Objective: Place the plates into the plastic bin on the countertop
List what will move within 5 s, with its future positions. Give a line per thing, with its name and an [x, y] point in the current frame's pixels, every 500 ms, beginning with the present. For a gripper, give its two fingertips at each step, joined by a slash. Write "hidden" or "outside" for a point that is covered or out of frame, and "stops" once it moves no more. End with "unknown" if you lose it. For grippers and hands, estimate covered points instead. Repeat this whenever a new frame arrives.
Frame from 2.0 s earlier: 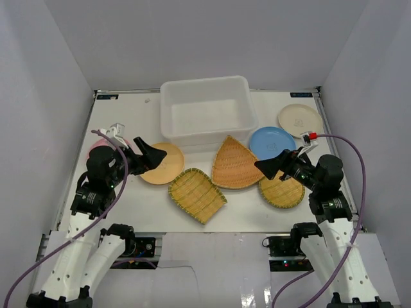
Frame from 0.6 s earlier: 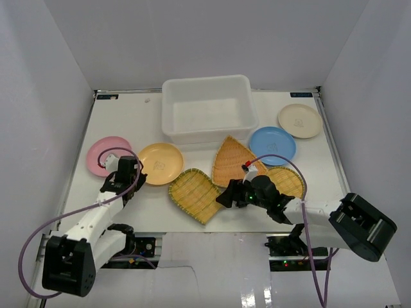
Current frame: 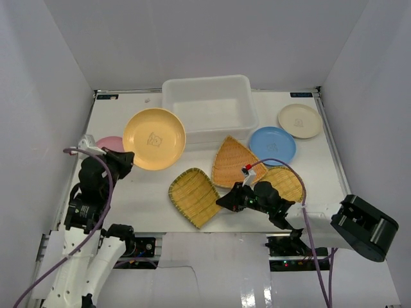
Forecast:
orange plastic plate: [154, 139] [193, 100] [205, 110] [204, 113] [203, 116] [202, 117] [202, 117] [202, 117] [202, 117] hidden hidden
scoop-shaped green-rimmed woven plate: [195, 197] [205, 168] [240, 107] [224, 111] [206, 116] stops
triangular orange wicker plate: [236, 166] [236, 166] [236, 166] [236, 167] [236, 167] [237, 167] [238, 160] [224, 120] [199, 89] [204, 116] [202, 116]
round woven bamboo plate: [281, 187] [281, 187] [281, 187] [281, 187] [281, 187] [282, 188] [289, 189] [290, 189] [289, 188] [287, 186] [286, 173]
robot's left gripper: [133, 152]/[133, 152] [174, 107]/[174, 107] [187, 113]/[187, 113] [183, 112]/[195, 105] [183, 120]/[195, 116] [207, 167]/[221, 165] [218, 170]/[218, 170] [203, 119]/[203, 119] [182, 114]/[182, 113] [181, 124]/[193, 114] [176, 101]/[190, 93]
robot's right gripper: [216, 201]/[216, 201] [229, 169]/[229, 169] [258, 107]/[259, 107] [234, 91]/[234, 92] [214, 109]/[215, 110] [212, 99]/[228, 100] [258, 127]/[264, 127] [290, 152]/[302, 161] [311, 182]/[322, 201] [300, 183]/[307, 196] [305, 186]/[305, 186]

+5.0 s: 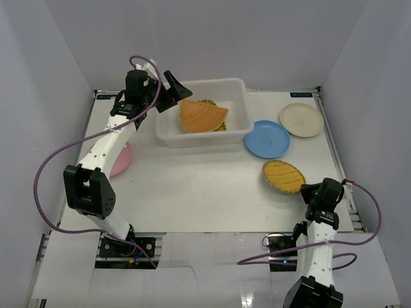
round woven bamboo plate: [284, 176] [304, 135] [210, 109] [207, 111] [205, 115] stops
pink plastic plate: [109, 156] [109, 156] [109, 156] [109, 156] [109, 156] [117, 152] [131, 97] [195, 98] [203, 109] [202, 113] [202, 113]
blue plastic plate: [267, 139] [267, 139] [267, 139] [267, 139] [267, 139] [267, 139] [267, 139] [277, 127] [244, 98] [215, 98] [200, 110]
robot's left gripper: [177, 102]/[191, 93] [149, 107]/[166, 99] [125, 153]/[142, 141] [110, 185]/[119, 166] [111, 185]/[115, 168] [113, 171]/[113, 171] [108, 122]/[108, 122] [180, 107]/[180, 107] [181, 122]/[192, 117] [158, 100]/[176, 94] [154, 145]/[172, 147]
robot's right gripper: [304, 187]/[304, 187] [328, 141]/[328, 141] [232, 96]/[232, 96] [214, 94]/[214, 94] [219, 94]/[233, 100] [292, 112]/[306, 121] [287, 139]/[295, 142] [296, 140]/[296, 140] [282, 91]/[282, 91] [231, 101]/[231, 101] [258, 90]/[269, 93]

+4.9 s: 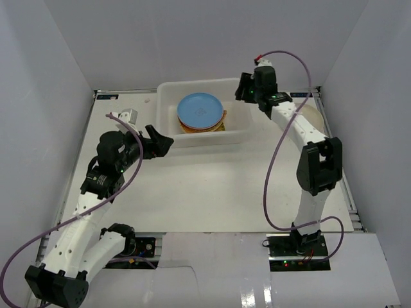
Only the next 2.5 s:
cream plastic plate: [301, 120] [302, 120] [274, 117] [229, 112] [206, 109] [200, 109]
robot's left gripper: [154, 140]/[172, 139] [166, 161]/[182, 168] [166, 161]/[183, 168] [151, 155]/[170, 158] [143, 149]/[164, 149] [144, 132]/[164, 131]
robot's right gripper: [238, 93]/[249, 95] [275, 125]/[287, 125] [275, 109]/[275, 109] [198, 97]/[198, 97] [184, 118]/[199, 104] [238, 132]/[259, 125]

